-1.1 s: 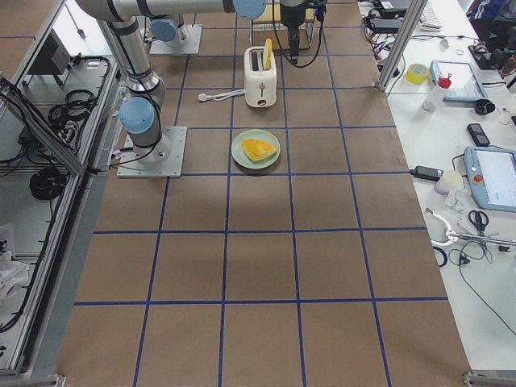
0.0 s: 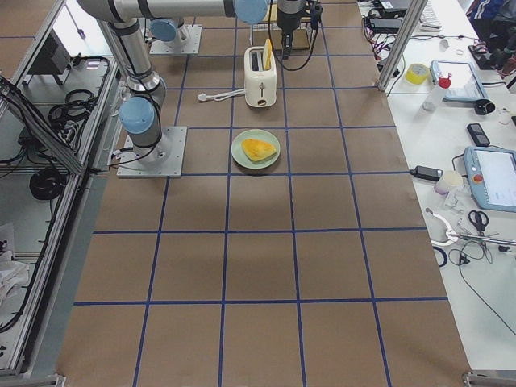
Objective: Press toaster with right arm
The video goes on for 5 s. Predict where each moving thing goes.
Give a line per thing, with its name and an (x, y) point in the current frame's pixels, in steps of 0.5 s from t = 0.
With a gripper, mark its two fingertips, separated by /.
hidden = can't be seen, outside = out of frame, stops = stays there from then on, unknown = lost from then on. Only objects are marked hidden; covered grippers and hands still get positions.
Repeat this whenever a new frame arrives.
black robot gripper: (285, 60)/(285, 57) (277, 74)/(279, 73) (269, 89)/(273, 89) (267, 94)/(271, 94) (268, 94)/(272, 94) (266, 95)/(270, 95) (264, 95)/(268, 95) (262, 95)/(266, 95) (261, 98)/(265, 98) stops

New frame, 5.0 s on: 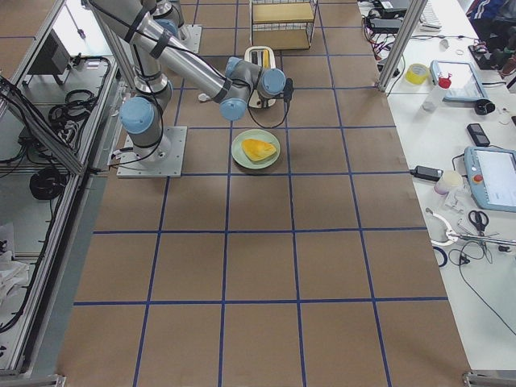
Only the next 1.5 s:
black robot gripper: (261, 101)/(265, 101) (273, 91)/(275, 90) (284, 82)/(284, 80) (288, 72)/(288, 70)

